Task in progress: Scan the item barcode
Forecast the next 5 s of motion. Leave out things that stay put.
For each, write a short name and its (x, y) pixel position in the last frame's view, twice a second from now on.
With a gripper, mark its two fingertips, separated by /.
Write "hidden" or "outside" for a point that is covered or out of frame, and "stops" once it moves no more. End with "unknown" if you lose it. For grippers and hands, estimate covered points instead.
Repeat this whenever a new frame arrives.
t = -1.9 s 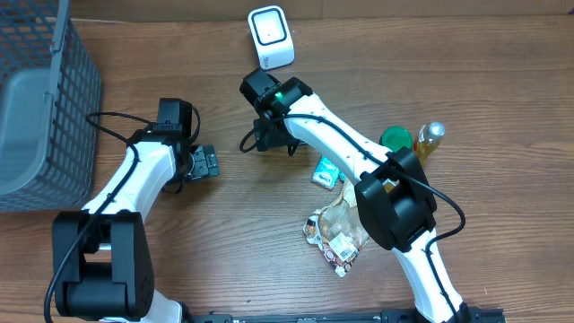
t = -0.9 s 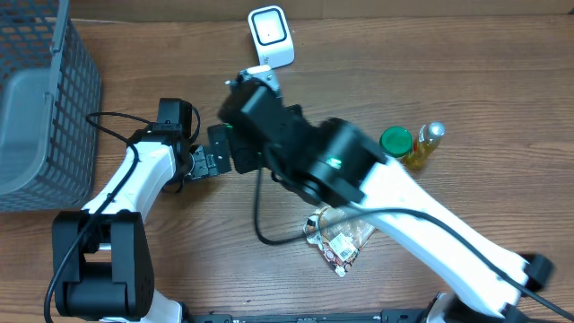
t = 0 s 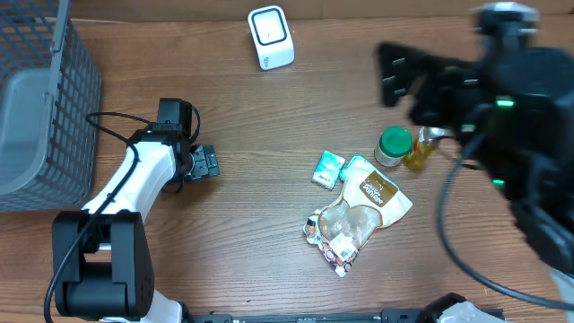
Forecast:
robot's right gripper: (394, 50)/(453, 65) (482, 105)/(540, 120) (513, 204)/(572, 218) (540, 202)/outside (515, 215)/(572, 244) (494, 162)/(556, 172) (454, 183)/(517, 170) (412, 178)/(457, 175) (407, 182)/(454, 177) (392, 187)/(438, 177) (390, 188)/(436, 177)

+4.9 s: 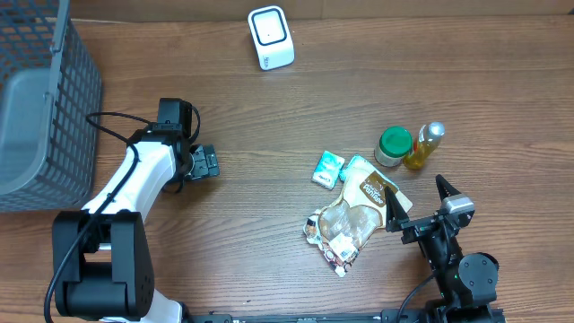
robot's left gripper: (167, 178)/(208, 167) (167, 178)/(208, 167) (168, 175)/(209, 165) (122, 146)/(179, 135) (102, 183)/(161, 172) (99, 210)/(155, 199) (51, 200)/(113, 198) (93, 184)/(146, 183) (134, 182)/(178, 174) (154, 191)/(199, 186) (156, 190)/(201, 187)

